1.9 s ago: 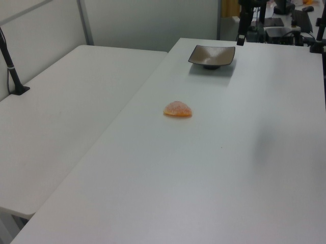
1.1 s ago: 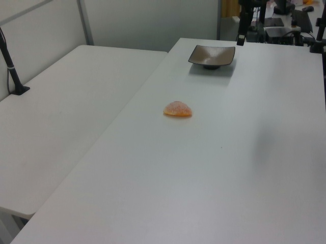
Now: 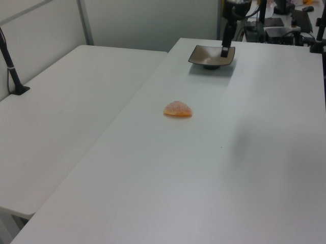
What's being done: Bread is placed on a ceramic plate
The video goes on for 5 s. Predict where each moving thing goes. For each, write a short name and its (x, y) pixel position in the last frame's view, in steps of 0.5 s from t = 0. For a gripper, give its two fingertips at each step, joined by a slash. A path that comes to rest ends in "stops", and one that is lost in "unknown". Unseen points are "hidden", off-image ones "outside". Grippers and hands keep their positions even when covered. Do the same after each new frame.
orange bread piece: (178, 109) (178, 109) (178, 109) (178, 109) (178, 109) (178, 109) (177, 108) (177, 108) (176, 96) (182, 72) (199, 50)
gripper: (227, 48)/(224, 57) (206, 50)/(202, 59) (185, 68)/(179, 79) (179, 83)/(174, 95) (180, 93)/(176, 106) (182, 100)/(178, 113) (182, 105)/(180, 114) (181, 108)/(180, 111) (179, 100)/(178, 103) (186, 70)/(185, 73) (201, 50)/(200, 52)

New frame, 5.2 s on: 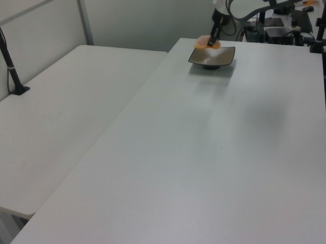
orange bread piece: (207, 43) (211, 41) (213, 49) (213, 53) (213, 55) stops
gripper: (210, 44)/(209, 46) (214, 42)/(213, 44) (216, 50)/(215, 53) (216, 54)/(215, 57) (218, 50)/(215, 60) (219, 46)/(214, 59) (221, 26)/(215, 38) (237, 10)/(229, 19) (264, 8)/(251, 12) (253, 24)/(242, 29) (241, 32)/(237, 40)

